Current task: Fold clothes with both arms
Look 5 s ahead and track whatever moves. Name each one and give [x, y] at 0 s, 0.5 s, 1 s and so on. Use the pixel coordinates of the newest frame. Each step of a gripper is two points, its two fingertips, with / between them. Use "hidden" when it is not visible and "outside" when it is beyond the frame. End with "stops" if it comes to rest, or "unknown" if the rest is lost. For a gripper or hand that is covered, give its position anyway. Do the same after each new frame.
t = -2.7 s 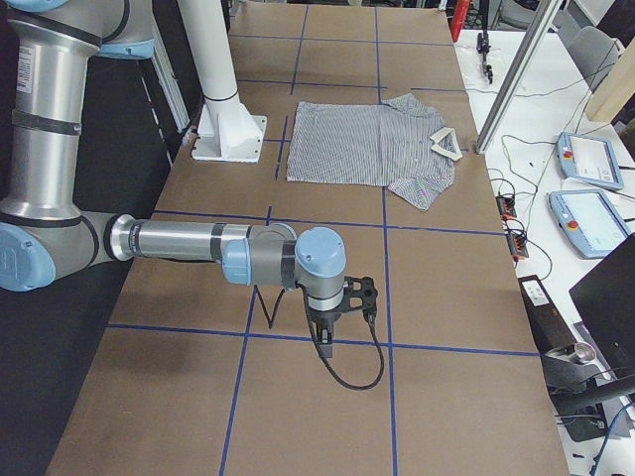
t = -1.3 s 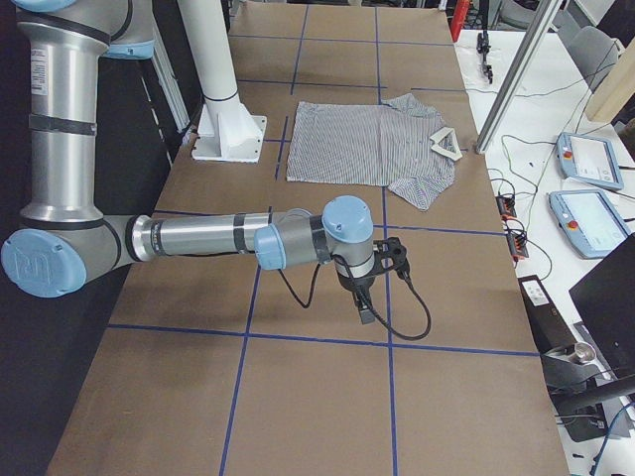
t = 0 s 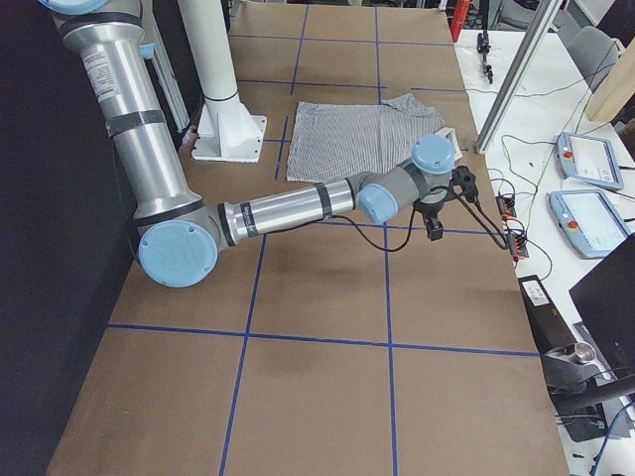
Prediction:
robot's right gripper: [420, 208]/[430, 237] [430, 187]/[434, 211] [427, 185]/[428, 202] [427, 192]/[427, 203] [425, 199]/[425, 210] [424, 202]/[424, 212] [423, 204]/[423, 212] [423, 209]/[423, 209] [425, 198]/[425, 198] [424, 166]/[424, 167] [419, 148]/[419, 148]

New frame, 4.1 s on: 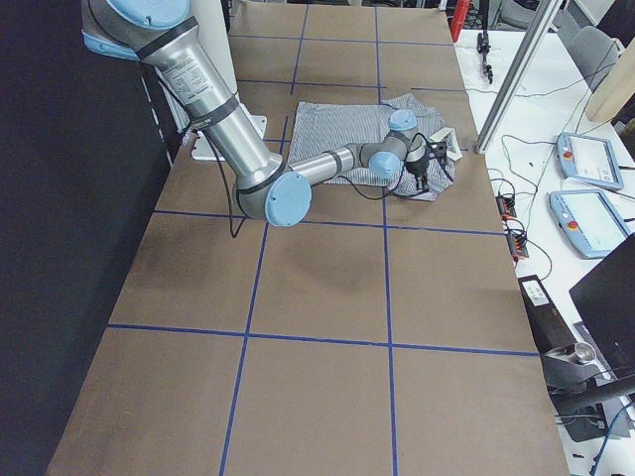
robot's left gripper: outside outside outside outside outside [399, 17]/[391, 24] [405, 49]/[403, 55] [410, 77]/[411, 83] [409, 90]/[409, 96] stops
robot's right gripper: [426, 191]/[426, 192] [422, 159]/[422, 159] [418, 146]/[418, 146] [417, 143]/[417, 146] [428, 136]/[430, 150] [441, 151]/[447, 169] [444, 187]/[456, 210] [442, 195]/[455, 219] stops

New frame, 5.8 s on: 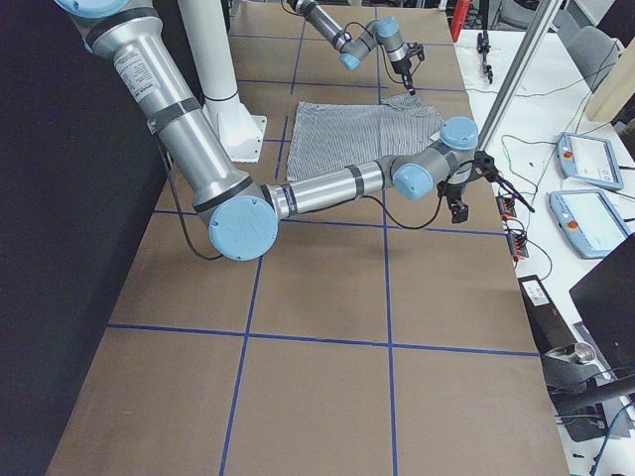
robot's left gripper: [412, 96]/[412, 96] [414, 104]/[414, 104] [411, 116]/[411, 117] [407, 107]/[408, 119] [387, 94]/[385, 104] [350, 89]/[346, 97] [320, 93]/[318, 101] [305, 100]/[305, 107] [303, 102]/[303, 109] stops
robot's right gripper: [441, 197]/[455, 221] [441, 197]/[455, 221] [441, 197]/[454, 221] [434, 184]/[444, 207] [396, 152]/[398, 175] [336, 151]/[332, 172] [310, 153]/[303, 172] [305, 152]/[298, 172] stops

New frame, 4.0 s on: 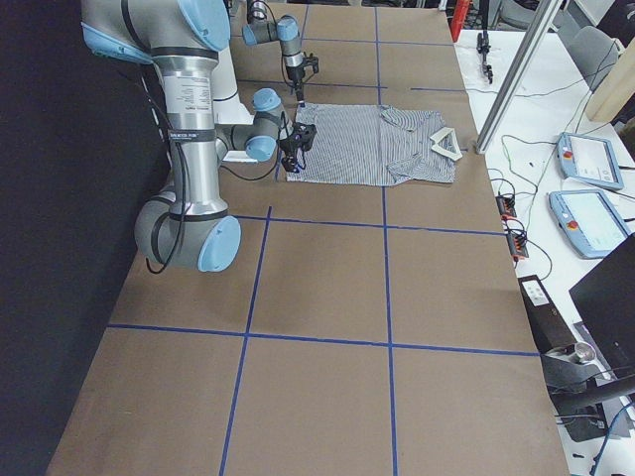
striped polo shirt: [370, 145] [370, 145] [370, 145] [370, 145] [370, 145] [370, 145] [370, 145] [366, 142] [361, 139] [357, 137] [352, 136]
robot's left gripper: [303, 102]/[303, 109] [303, 104]/[303, 109] [302, 104]/[302, 109] [302, 106]/[302, 106] [302, 106]/[302, 106] [301, 106]/[301, 106] [301, 106]/[301, 106] [301, 106]/[301, 106] [298, 98]/[298, 98] [282, 62]/[282, 62] [298, 57]/[298, 57]
robot's right gripper: [305, 152]/[298, 172] [305, 153]/[298, 173] [305, 155]/[298, 175] [304, 157]/[297, 177] [297, 163]/[290, 178] [291, 170]/[285, 182] [290, 173]/[285, 183] [288, 176]/[288, 176] [290, 166]/[290, 166] [277, 135]/[277, 135] [293, 118]/[293, 118]

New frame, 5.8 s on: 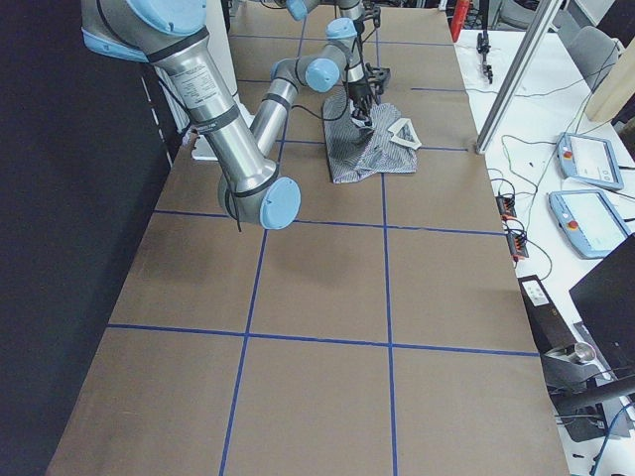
robot's left gripper: [359, 64]/[359, 65] [384, 82]/[384, 82] [392, 91]/[392, 91] [391, 91]/[391, 92] [391, 89]/[391, 94] [391, 81]/[387, 94] [370, 77]/[366, 88] [346, 92]/[345, 97] [338, 100]/[338, 105] [335, 102]/[335, 107] [333, 103]/[333, 108]
robot's right gripper: [366, 125]/[366, 125] [397, 144]/[397, 144] [404, 162]/[404, 162] [404, 166]/[404, 166] [406, 164]/[404, 169] [410, 156]/[407, 172] [410, 160]/[409, 178] stops

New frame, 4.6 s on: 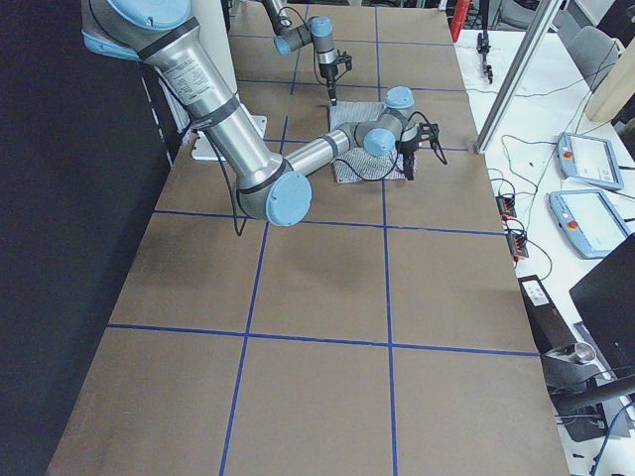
striped polo shirt: [372, 142] [372, 142] [371, 140] [370, 139] [376, 133] [391, 121] [404, 111] [405, 113] stops
robot's left gripper: [335, 102]/[335, 107] [333, 103]/[333, 108] [332, 104]/[331, 109] [332, 105]/[332, 105] [360, 90]/[360, 90] [406, 83]/[406, 83] [431, 78]/[431, 78] [431, 70]/[429, 78] [430, 64]/[427, 76] stops
robot's right gripper: [411, 160]/[411, 179] [411, 161]/[411, 180] [411, 161]/[410, 181] [411, 162]/[410, 181] [411, 162]/[410, 181] [411, 162]/[410, 181] [414, 162]/[412, 181] [414, 153]/[411, 172] [419, 133]/[414, 149] [418, 130]/[411, 145] [415, 134]/[409, 146]

